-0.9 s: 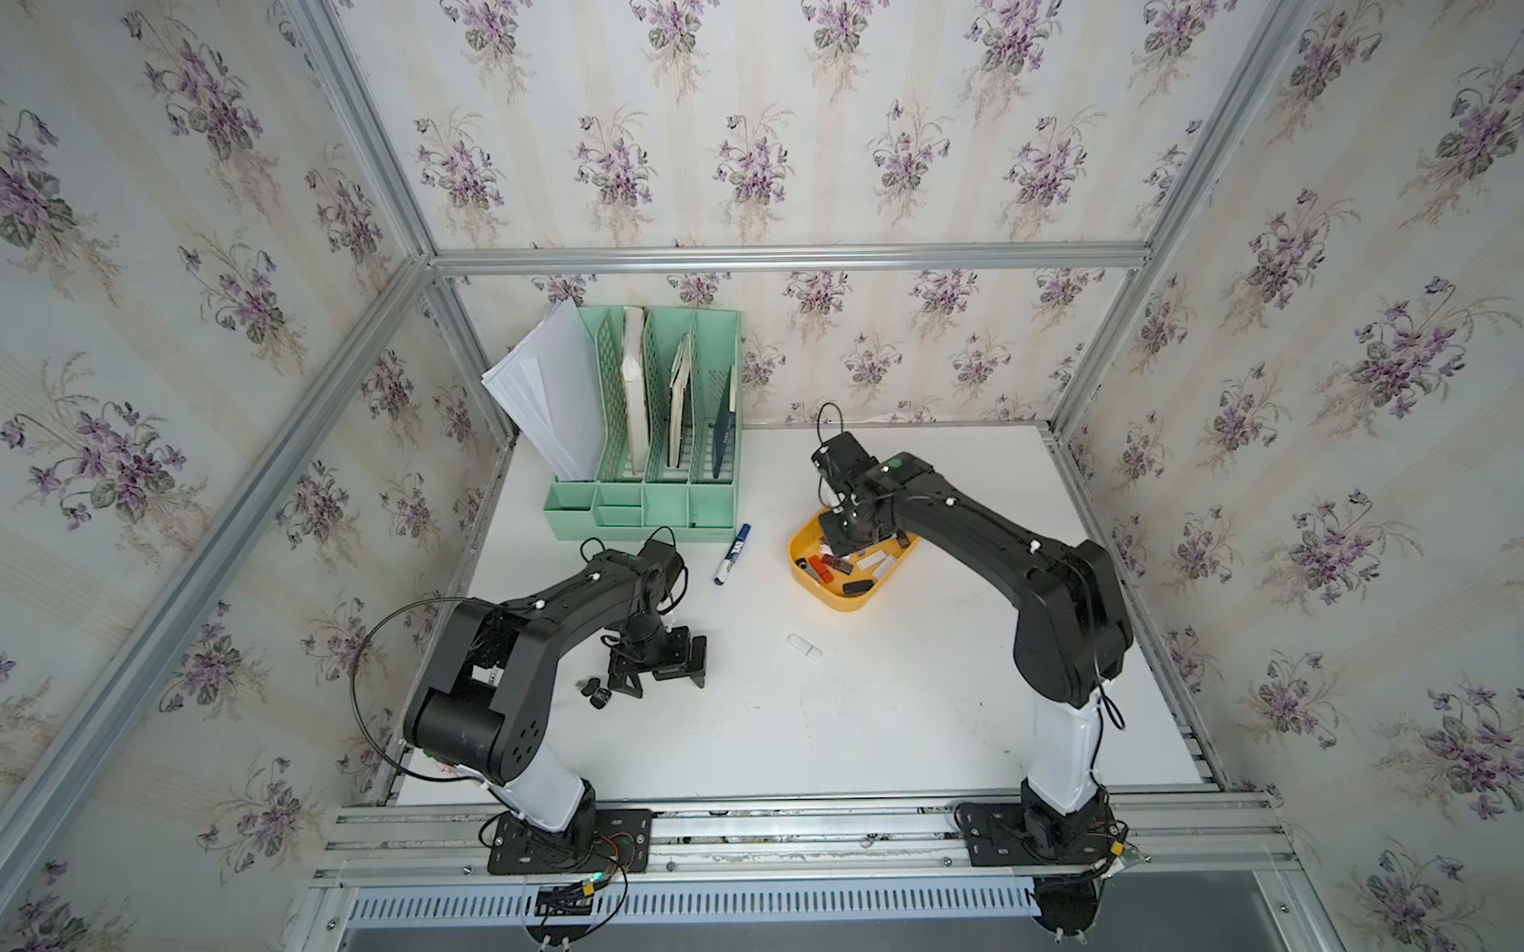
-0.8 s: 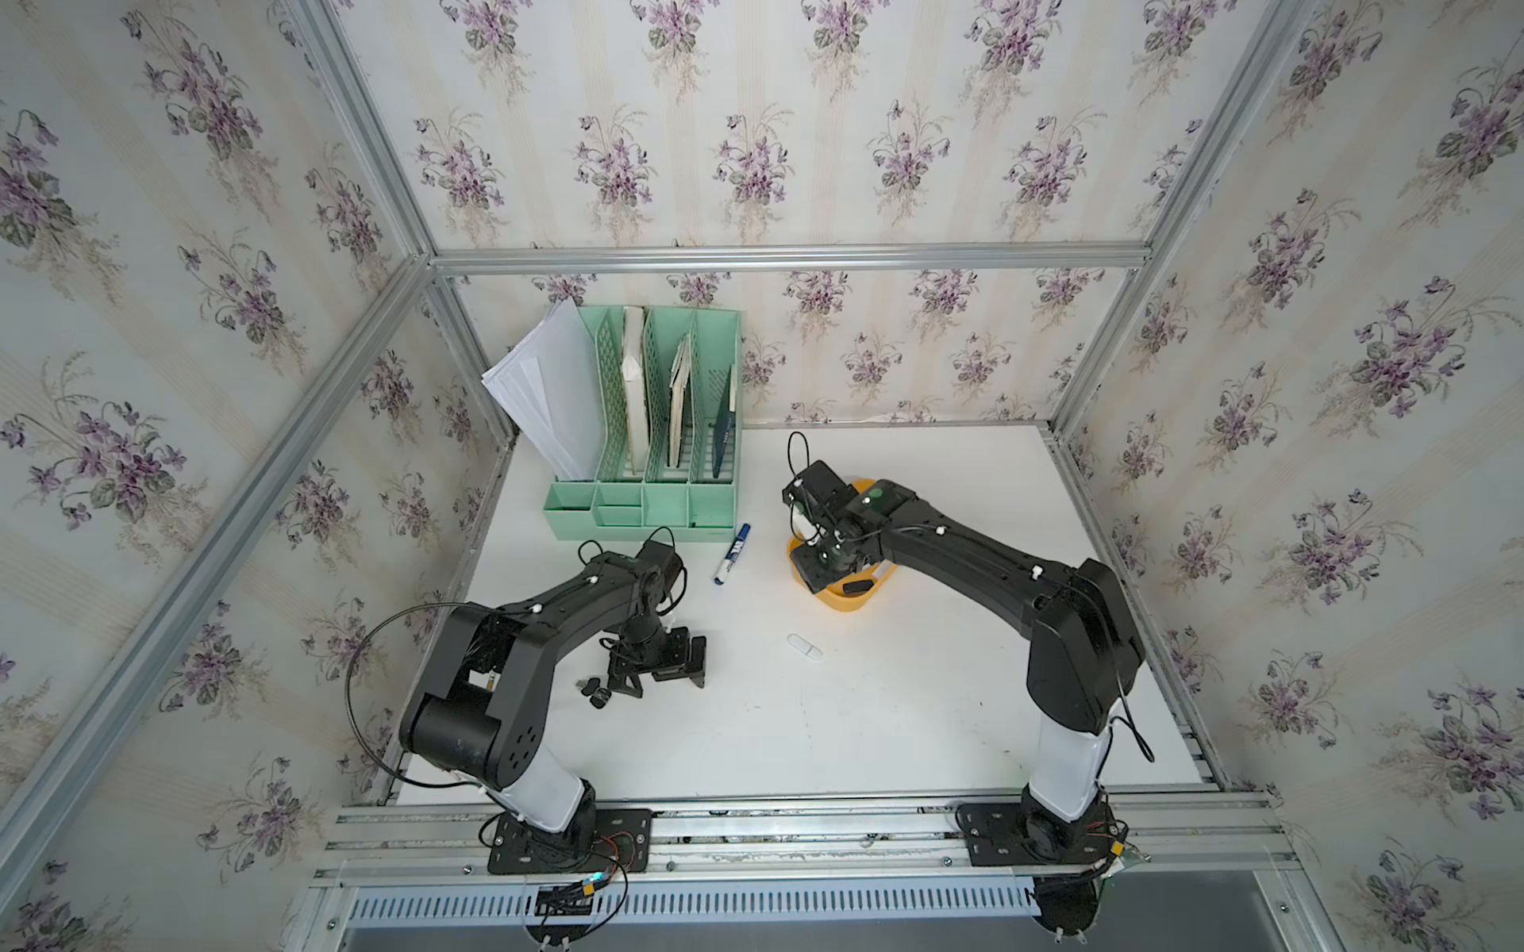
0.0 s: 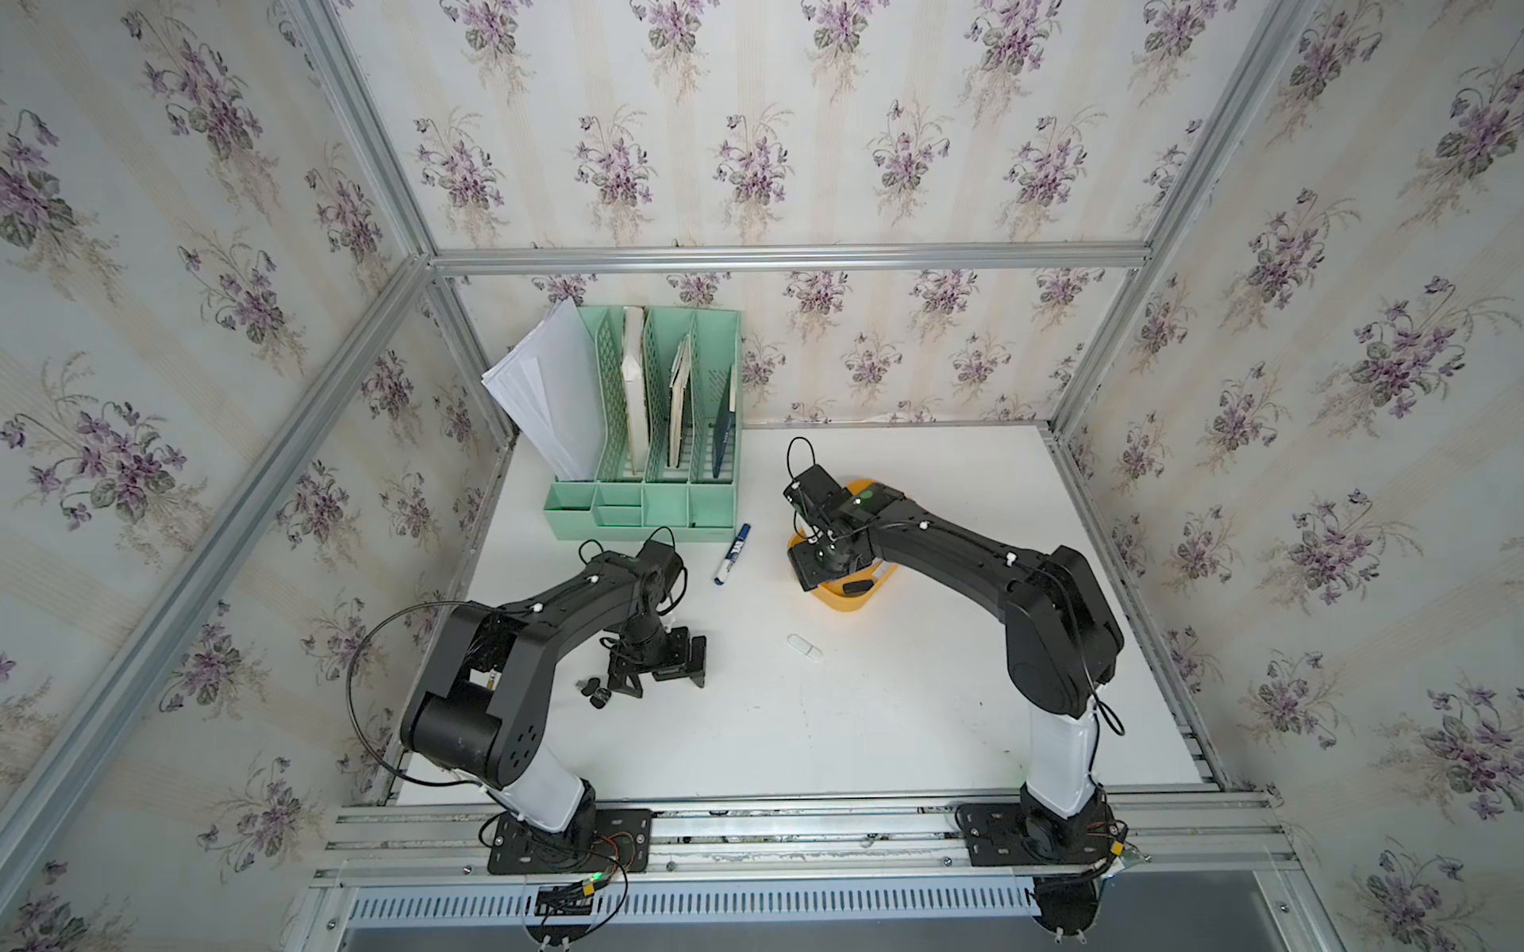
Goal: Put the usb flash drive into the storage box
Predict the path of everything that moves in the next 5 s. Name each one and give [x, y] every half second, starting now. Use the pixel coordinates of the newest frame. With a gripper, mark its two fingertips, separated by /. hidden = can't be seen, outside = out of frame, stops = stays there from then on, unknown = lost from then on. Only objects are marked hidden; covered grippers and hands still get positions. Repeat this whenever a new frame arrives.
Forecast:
yellow storage box: [850, 545] [856, 541] [857, 551] [879, 566] [893, 567] stops
robot's right gripper: [801, 577]/[837, 562] [830, 563]/[884, 545] [860, 594]/[917, 581] [917, 611]/[978, 603] [920, 553]/[982, 547] [780, 621]/[814, 598] [781, 647]/[810, 627] [795, 657]/[818, 639] [800, 652]/[812, 643] [802, 651]/[811, 644] [809, 598]/[819, 593]

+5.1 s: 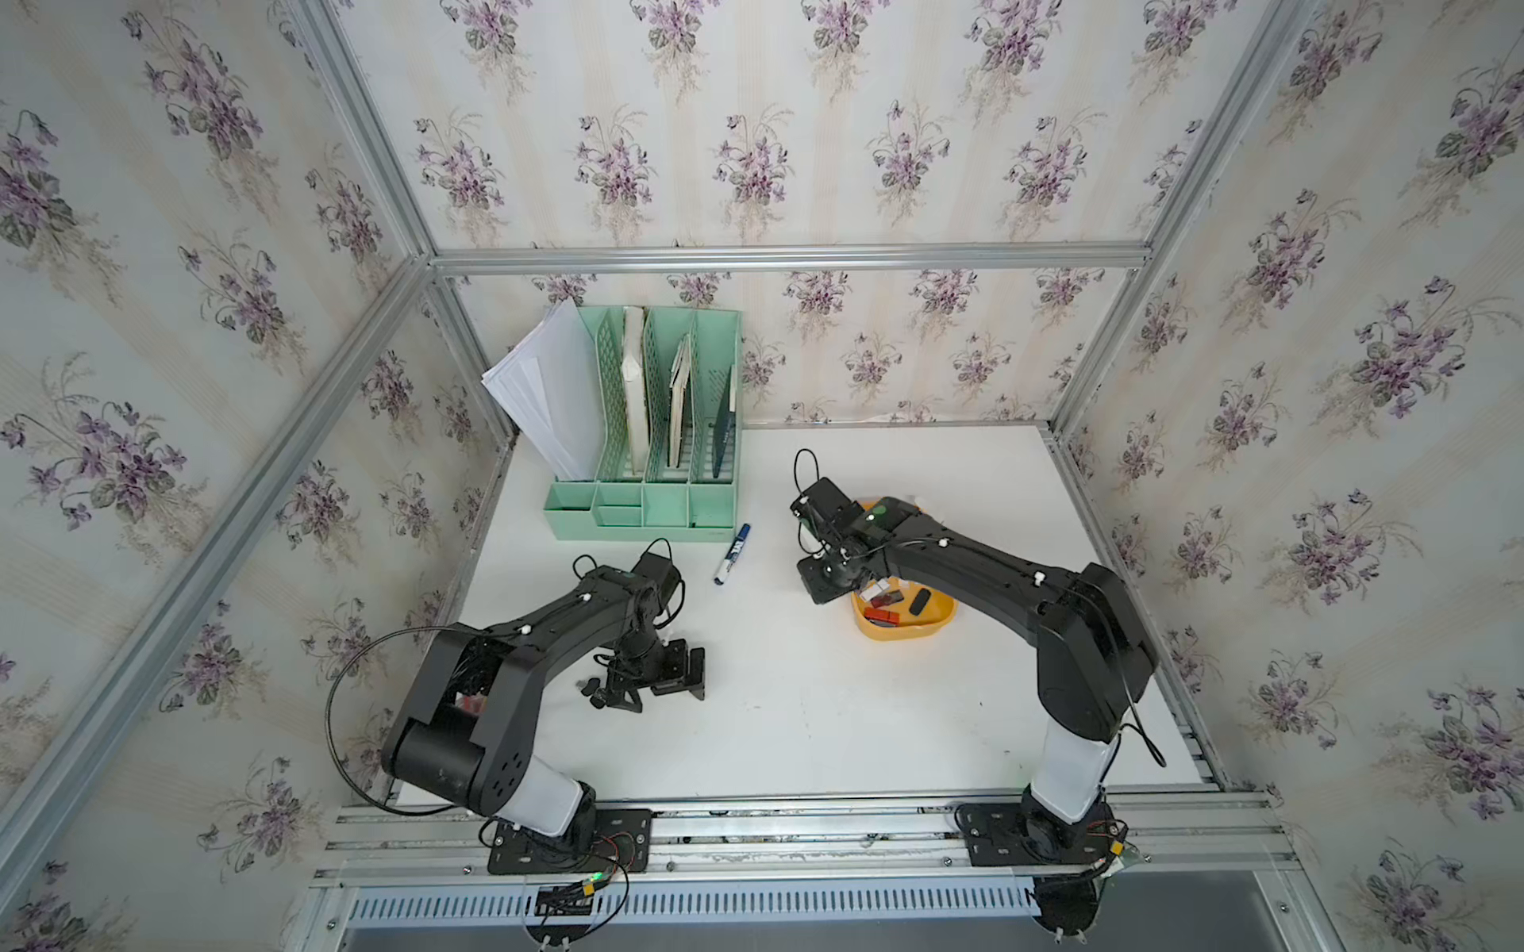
robot's left gripper: [643, 709]/[703, 697] [643, 709]/[703, 697] [643, 709]/[703, 697] [643, 709]/[703, 698] [643, 709]/[703, 698] [643, 709]/[703, 698] [643, 709]/[703, 698] [644, 700]/[704, 690] [602, 569]/[665, 568] [559, 583]/[620, 578] [571, 557]/[629, 557]
robot's right gripper: [817, 586]/[827, 582] [889, 556]/[899, 554] [891, 557]/[901, 555] [890, 558]/[900, 556] [888, 561]/[898, 559] [890, 562]/[900, 560] [882, 566]/[892, 564] [879, 552]/[907, 547] [910, 504]/[971, 505] [973, 531]/[1036, 544] [973, 552]/[1034, 561]

